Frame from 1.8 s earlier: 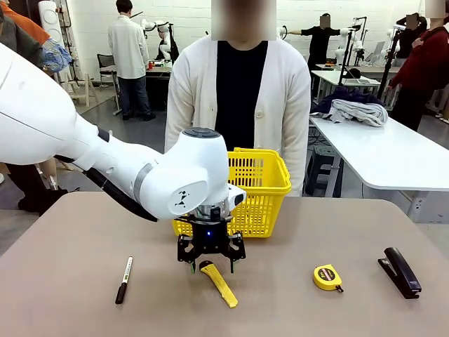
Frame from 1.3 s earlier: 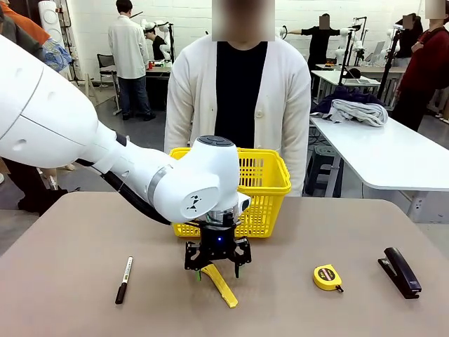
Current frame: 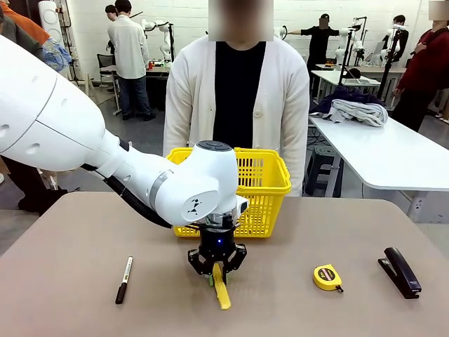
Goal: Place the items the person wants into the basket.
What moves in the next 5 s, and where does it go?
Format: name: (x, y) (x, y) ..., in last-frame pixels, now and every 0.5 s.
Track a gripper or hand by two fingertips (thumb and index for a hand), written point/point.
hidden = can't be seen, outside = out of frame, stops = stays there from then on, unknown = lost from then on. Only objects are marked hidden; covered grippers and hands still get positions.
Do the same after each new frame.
yellow utility knife: (220, 286) (219, 286) (225, 245) (217, 209) (215, 211) (203, 195) (181, 171) (177, 149) (187, 143) (191, 145) (193, 152)
robot's left gripper: (221, 282)/(215, 283) (221, 282)/(215, 283) (230, 240)/(219, 242) (224, 208)/(211, 209) (222, 208)/(209, 209) (222, 206)/(209, 206) (196, 171)/(186, 168) (179, 153)/(175, 149) (196, 148)/(192, 144) (197, 149)/(193, 145) (199, 157)/(198, 153)

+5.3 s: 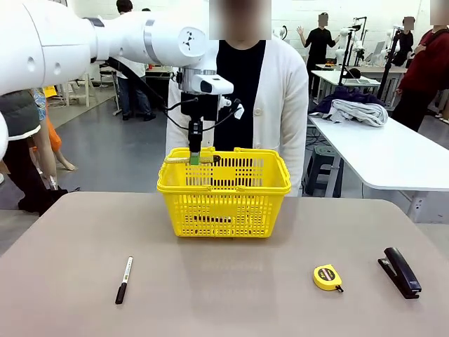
yellow utility knife: (193, 160) (203, 177) (211, 189) (213, 196) (216, 211) (218, 220) stops
robot's left gripper: (195, 165)/(195, 161) (205, 183)/(206, 180) (213, 195)/(213, 192) (214, 197)/(214, 191) (215, 195)/(216, 187) (215, 193)/(215, 184) (212, 166)/(210, 157) (159, 107)/(153, 96) (81, 153)/(76, 139) (79, 173)/(73, 158) (76, 172)/(71, 157)

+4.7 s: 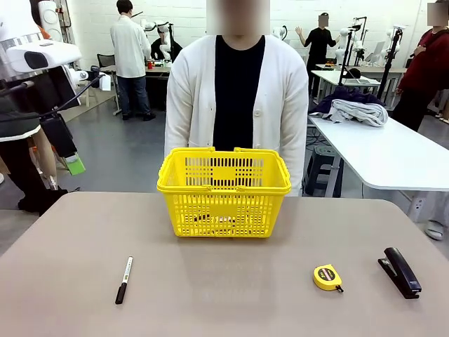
person's hand: outside outside outside outside outside outside outside outside (337, 187)/(353, 207) (362, 213)/(390, 243) (359, 209)/(386, 238)
robot's left gripper: (78, 172)/(73, 157) (76, 172)/(71, 157) (33, 145)/(37, 135) outside outside outside stops

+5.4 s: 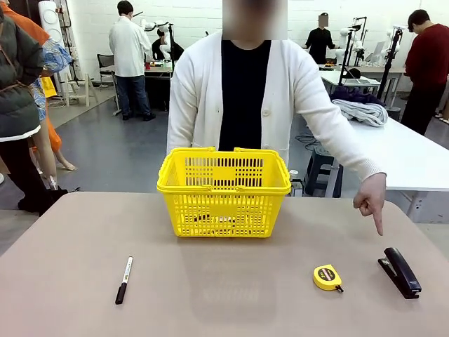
black stapler: (400, 273) (400, 273) (400, 273) (400, 273) (400, 273) (400, 273) (400, 273) (400, 273) (403, 272) (406, 267) (419, 206)
person's hand: (355, 207)/(382, 235) (354, 208)/(380, 235) (353, 208)/(379, 235) (352, 209)/(377, 235) (317, 186)/(317, 197) outside outside outside outside outside outside
robot's right gripper: outside outside/(428, 214) outside/(423, 232) outside/(423, 231) (438, 234)/(406, 235) (421, 246)/(389, 249) (418, 258)/(386, 261) (403, 272)/(395, 272) (400, 275)/(399, 275) (408, 269)/(397, 269) (429, 215)/(418, 217)

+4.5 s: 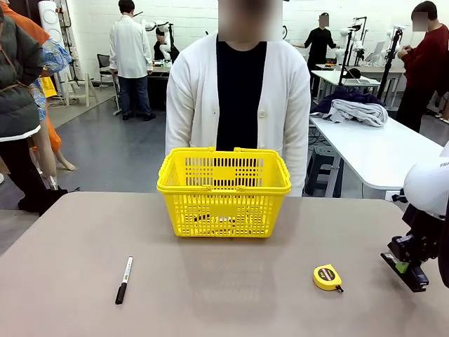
black stapler: (406, 267) (419, 206) (415, 174) (402, 161) (388, 149) (297, 136) (257, 138) (249, 142) (245, 149) (241, 157) (233, 175)
robot's right gripper: (408, 269)/(397, 269) (429, 215)/(418, 217) (428, 169)/(416, 171) (428, 169)/(416, 171) (400, 152)/(391, 156) (295, 135)/(292, 140) (256, 136)/(254, 141) (247, 140)/(246, 146) (247, 140)/(246, 146) (238, 156)/(236, 161) (228, 177)/(227, 182)

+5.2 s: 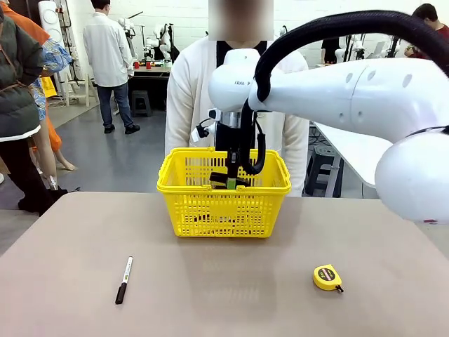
black stapler: (229, 183) (229, 193) (227, 203) (224, 214) stops
robot's right gripper: (226, 184)/(225, 189) (225, 193)/(224, 197) (225, 189)/(225, 195) (224, 175)/(224, 186) (239, 145)/(237, 156) (298, 148)/(289, 158) (352, 181)/(342, 195) (358, 185)/(348, 200) (357, 184)/(347, 200) (357, 184)/(347, 200) (411, 187)/(422, 210)

